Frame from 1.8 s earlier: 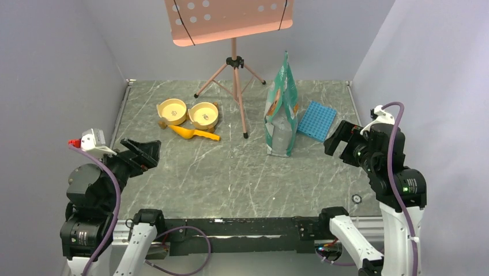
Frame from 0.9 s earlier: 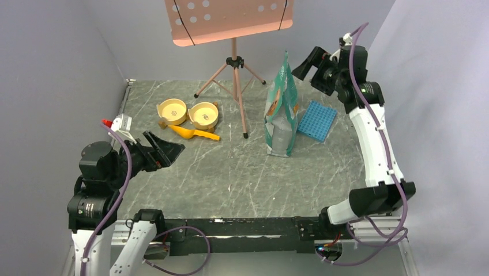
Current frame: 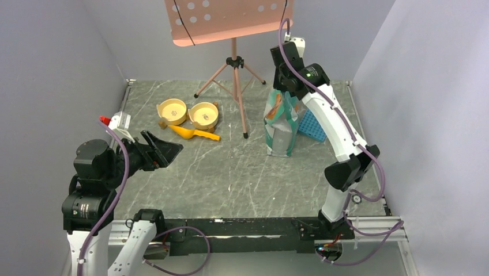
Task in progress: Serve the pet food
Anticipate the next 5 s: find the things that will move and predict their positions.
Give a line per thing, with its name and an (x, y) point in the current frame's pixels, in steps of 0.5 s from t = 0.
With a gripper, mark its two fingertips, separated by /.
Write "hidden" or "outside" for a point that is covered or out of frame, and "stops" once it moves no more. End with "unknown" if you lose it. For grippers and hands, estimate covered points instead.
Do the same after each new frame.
green pet food bag: (282, 118) (268, 130) (250, 154) stops
robot's left gripper: (165, 147)/(181, 144) (184, 149)/(190, 141) (196, 152)/(199, 138) (208, 144)/(211, 132) (213, 136)/(215, 130) (215, 135)/(218, 128) (217, 133)/(218, 131) (217, 132)/(217, 132) (217, 132)/(217, 132) (217, 132)/(217, 132) (212, 142)/(216, 135)
robot's right gripper: (281, 84)/(281, 84) (267, 119)/(267, 119) (234, 147)/(234, 147) (228, 146)/(228, 146) (227, 146)/(227, 146) (226, 147)/(226, 147) (226, 147)/(226, 147) (216, 137)/(226, 132) (215, 124)/(220, 121) (223, 131)/(226, 128) (220, 135)/(220, 135)

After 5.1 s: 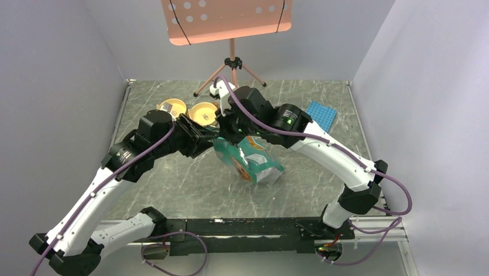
green pet food bag: (249, 156) (249, 156) (250, 155) (250, 154) (251, 153) (252, 152) (252, 150) (253, 150) (263, 150) (278, 151) (288, 152)
robot's left gripper: (213, 143)/(217, 134) (215, 134)/(215, 134) (214, 134)/(214, 134) (215, 134)/(215, 134) (213, 156)/(222, 143) (233, 149)/(234, 147) (236, 144)/(236, 144) (237, 145)/(237, 145) (271, 122)/(271, 122) (265, 135)/(269, 132) (189, 154)/(203, 143)
robot's right gripper: (220, 135)/(220, 135) (227, 129)/(227, 129) (237, 132)/(240, 130) (245, 138)/(245, 138) (244, 134)/(244, 134) (245, 132)/(245, 132) (237, 132)/(262, 123) (244, 129)/(244, 129) (300, 105)/(300, 105) (310, 119)/(310, 119) (271, 133)/(271, 133)

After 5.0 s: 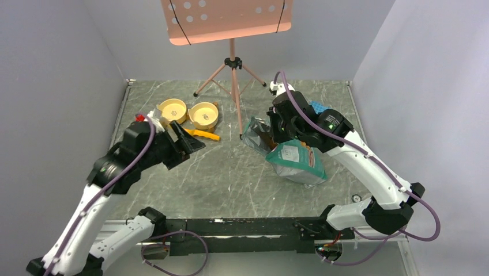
yellow scoop: (193, 133) (193, 133) (193, 133) (192, 134) (195, 140) (213, 162) (221, 166) (230, 170) stops
robot's left gripper: (190, 155)/(204, 144) (190, 152)/(198, 136) (202, 147)/(207, 133) (204, 142)/(207, 132) (204, 145)/(204, 145) (219, 174)/(219, 174) (238, 184)/(238, 184) (227, 184)/(229, 183) (214, 177)/(229, 178) (216, 179)/(234, 184) (228, 181)/(238, 183)
robot's right gripper: (271, 133)/(271, 133) (273, 132)/(273, 132) (277, 130)/(277, 130) (281, 128)/(281, 128) (282, 128)/(282, 128) (283, 129)/(283, 129) (284, 134)/(284, 134) (283, 136)/(283, 136) (281, 137)/(281, 137) (280, 138)/(280, 138) (279, 140)/(279, 140)

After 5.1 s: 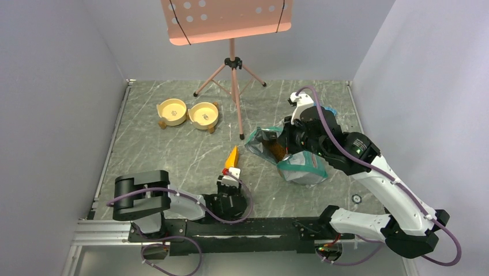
green pet food bag: (290, 155) (293, 153) (291, 154) (288, 156) (283, 160) (280, 162) (279, 162) (279, 162) (279, 162) (277, 164) (289, 160)
yellow scoop: (231, 171) (235, 176) (235, 166) (239, 159) (240, 159) (240, 160) (238, 160) (238, 158) (238, 157) (245, 159) (267, 154)
robot's left gripper: (230, 182)/(238, 184) (229, 191)/(233, 192) (208, 178)/(211, 178) (227, 171)/(230, 170) (231, 172)/(234, 170) (233, 169)/(235, 167) (228, 171)/(233, 167) (231, 164)/(233, 161) (227, 162)/(230, 159) (240, 160)/(243, 156) (265, 158)/(268, 155)
robot's right gripper: (278, 140)/(278, 140) (282, 137)/(282, 137) (275, 132)/(275, 132) (263, 137)/(263, 137) (259, 142)/(259, 142) (254, 146)/(254, 146) (250, 146)/(250, 146) (250, 145)/(250, 145) (251, 144)/(251, 144) (248, 149)/(248, 149) (262, 138)/(262, 138)

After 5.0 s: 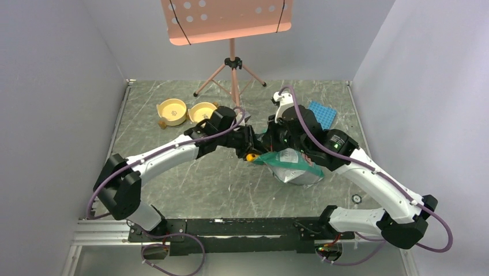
green pet food bag: (290, 159) (291, 158) (292, 156) (293, 156) (294, 156) (294, 155) (295, 154) stops
yellow scoop: (269, 153) (265, 152) (260, 152) (254, 154) (250, 155) (250, 153) (245, 152) (240, 152) (218, 130) (197, 109) (188, 103)
portion of brown kibble: hidden hidden (271, 148) (264, 150) (260, 152) (260, 149) (255, 148) (249, 147) (226, 125) (204, 102) (195, 97)
robot's left gripper: (267, 158)/(269, 156) (261, 160)/(262, 159) (248, 159)/(249, 158) (238, 164)/(239, 163) (232, 166)/(232, 165) (235, 164)/(234, 162) (231, 165)/(230, 162) (224, 163)/(223, 161) (214, 135)/(213, 133) (192, 112)/(191, 109) (181, 112)/(181, 109)
robot's right gripper: (262, 138)/(262, 138) (270, 140)/(270, 140) (280, 133)/(280, 133) (277, 135)/(277, 135) (276, 138)/(276, 138) (278, 135)/(278, 135) (278, 135)/(278, 135) (295, 125)/(295, 125) (303, 124)/(303, 124) stops

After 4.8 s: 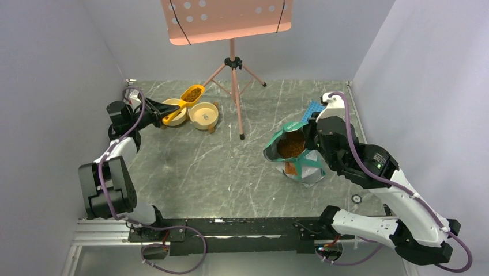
green pet food bag: (297, 152) (297, 152) (297, 152) (296, 152) (295, 152) (294, 151) (291, 152) (283, 155) (275, 160) (273, 164) (279, 163)
yellow scoop: (187, 101) (189, 106) (191, 112) (192, 116) (192, 116) (196, 117) (207, 129) (223, 137) (231, 149) (243, 158) hidden
portion of brown kibble: (193, 95) (198, 102) (203, 109) (206, 114) stops
robot's left gripper: (180, 110)/(180, 107) (182, 116)/(182, 113) (183, 117)/(184, 113) (187, 115)/(190, 112) (189, 116)/(193, 113) (191, 114)/(195, 112) (198, 149)/(201, 147) (208, 146)/(209, 143) (220, 152)/(223, 149) (235, 167)/(238, 163) (264, 166)/(267, 162)
robot's right gripper: (305, 127)/(305, 127) (305, 126)/(305, 126) (305, 126)/(305, 126) (303, 126)/(303, 126) (299, 126)/(299, 126) (292, 125)/(292, 125) (274, 122)/(274, 122) (260, 123)/(260, 123) (250, 135)/(250, 135) (246, 139)/(246, 139) (252, 141)/(252, 141)

